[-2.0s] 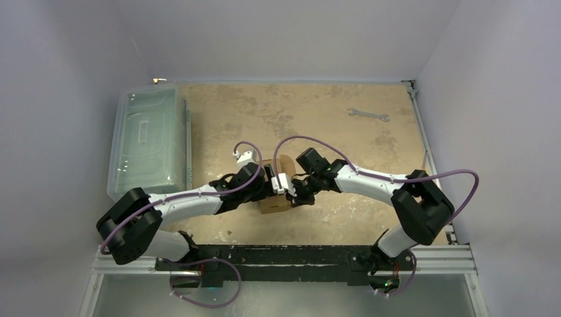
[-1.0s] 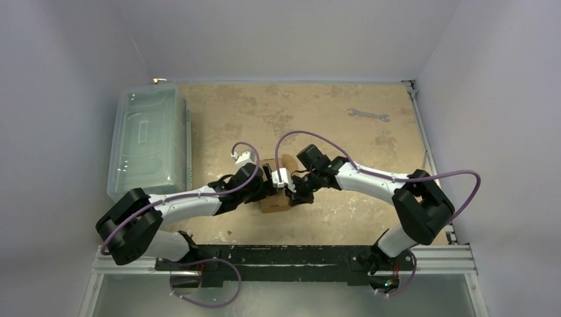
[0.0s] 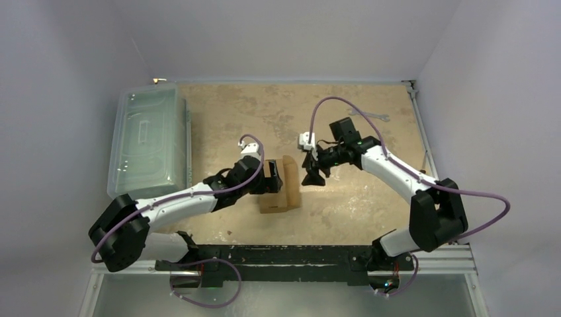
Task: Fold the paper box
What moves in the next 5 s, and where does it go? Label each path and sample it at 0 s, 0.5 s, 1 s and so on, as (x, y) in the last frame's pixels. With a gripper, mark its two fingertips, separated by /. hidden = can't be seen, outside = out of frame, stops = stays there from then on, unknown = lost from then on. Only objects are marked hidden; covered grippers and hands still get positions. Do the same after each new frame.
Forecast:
robot's left gripper: (258, 183)/(281, 183) (254, 182)/(276, 184) (251, 180)/(271, 181) (252, 182)/(269, 180) (256, 177)/(271, 176) (257, 175)/(269, 173) (257, 172)/(268, 171) stops
robot's right gripper: (302, 183)/(302, 167) (297, 164)/(303, 151) (290, 158)/(297, 152) (288, 159)/(292, 156) (288, 157)/(290, 156) (289, 158)/(290, 157) (292, 158)/(293, 158) (293, 156)/(294, 155) (291, 156)/(291, 155) (292, 156)/(294, 153) (293, 158)/(296, 155)

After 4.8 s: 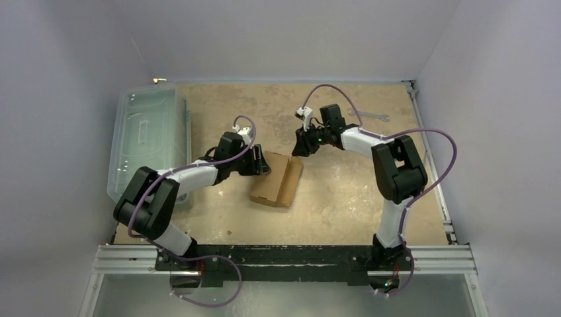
robot's left gripper: (259, 170)/(269, 170) (259, 170)/(269, 170) (259, 170)/(269, 170) (258, 170)/(268, 169) (257, 169)/(266, 168) (256, 168)/(265, 168) (258, 168)/(267, 168) (260, 167)/(269, 167) (245, 162)/(260, 161) (235, 181)/(239, 180) (241, 198)/(243, 198)
robot's right gripper: (292, 154)/(295, 150) (295, 158)/(296, 157) (294, 158)/(294, 158) (293, 160)/(294, 160) (293, 161)/(293, 161) (291, 162)/(291, 162) (290, 161)/(291, 161) (291, 160)/(292, 160) (293, 155)/(296, 148) (284, 139)/(287, 135) (280, 148)/(280, 147)

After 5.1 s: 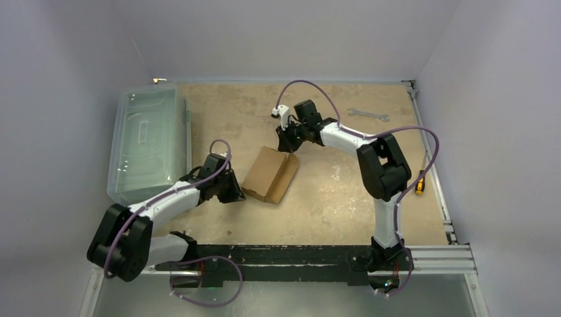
brown cardboard box: (270, 175) (278, 175) (279, 175) (279, 175) (279, 175) (281, 175) (281, 172) (279, 167) stops
robot's left gripper: (243, 198)/(244, 198) (248, 174)/(250, 174) (251, 147)/(254, 147) (244, 141)/(264, 146) (270, 188)/(275, 187) (274, 179)/(280, 177) (273, 173)/(280, 170) (265, 166)/(273, 165) (255, 182)/(271, 186) (267, 192)/(282, 211) (273, 189)/(285, 206)
robot's right gripper: (279, 149)/(280, 149) (300, 162)/(301, 161) (310, 175)/(312, 173) (309, 174)/(314, 148) (298, 158)/(308, 145) (296, 162)/(306, 156) (298, 167)/(304, 163) (301, 173)/(307, 167) (310, 173)/(311, 152) (313, 181)/(313, 155) (314, 180)/(314, 154)

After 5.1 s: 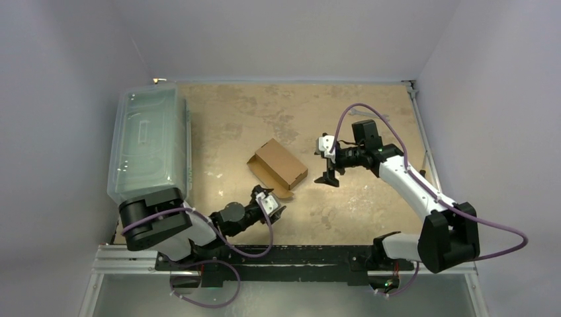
robot's left gripper: (276, 189)/(286, 205) (284, 191)/(289, 201) (286, 194)/(289, 198) (288, 193)/(291, 197) (289, 193)/(289, 194) (288, 192)/(288, 193) (287, 192)/(287, 193) (285, 190)/(286, 191) (284, 188)/(285, 189) (289, 185)/(289, 186) (287, 184)/(288, 185)
robot's right gripper: (314, 180)/(314, 154) (314, 183)/(314, 157) (314, 183)/(313, 158) (314, 184)/(313, 160) (311, 184)/(312, 161) (300, 167)/(308, 152) (296, 165)/(306, 159) (297, 167)/(306, 164) stops

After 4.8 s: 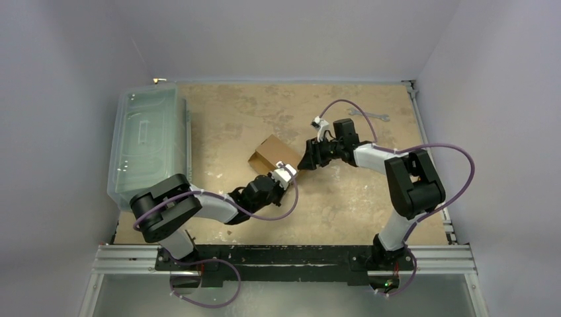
robot's left gripper: (288, 185)/(289, 186) (287, 184)/(288, 184) (288, 180)/(289, 181) (286, 177)/(292, 181) (270, 177)/(274, 178) (263, 197)/(264, 197) (283, 183)/(284, 183) (275, 181)/(277, 180) (245, 178)/(246, 177) (253, 156)/(254, 156) (253, 158)/(254, 158)

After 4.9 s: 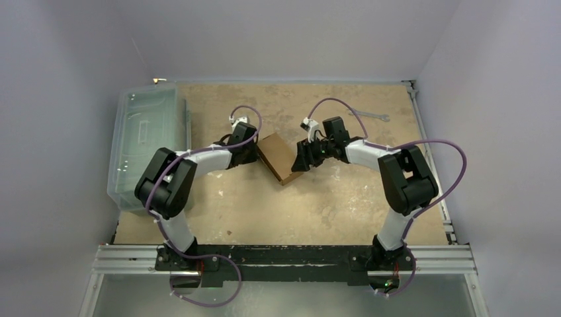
brown cardboard box: (280, 158) (280, 161) (280, 161) (280, 160) (276, 169) (273, 176) (273, 176) (273, 176) (276, 173) stops
robot's left gripper: (254, 157)/(255, 157) (245, 163)/(256, 161) (250, 159)/(265, 153) (257, 151)/(266, 146) (259, 148)/(260, 148) (246, 156)/(256, 153) (254, 193)/(264, 190) (262, 196)/(270, 193) (263, 192)/(271, 190) (247, 174)/(263, 168) (264, 166)/(266, 165)
robot's right gripper: (292, 170)/(300, 164) (295, 163)/(307, 153) (282, 148)/(292, 142) (277, 148)/(284, 147) (277, 154)/(282, 152) (282, 164)/(290, 154) (288, 182)/(296, 174) (286, 186)/(292, 180) (283, 184)/(291, 174) (293, 168)/(301, 154) (291, 171)/(298, 159)

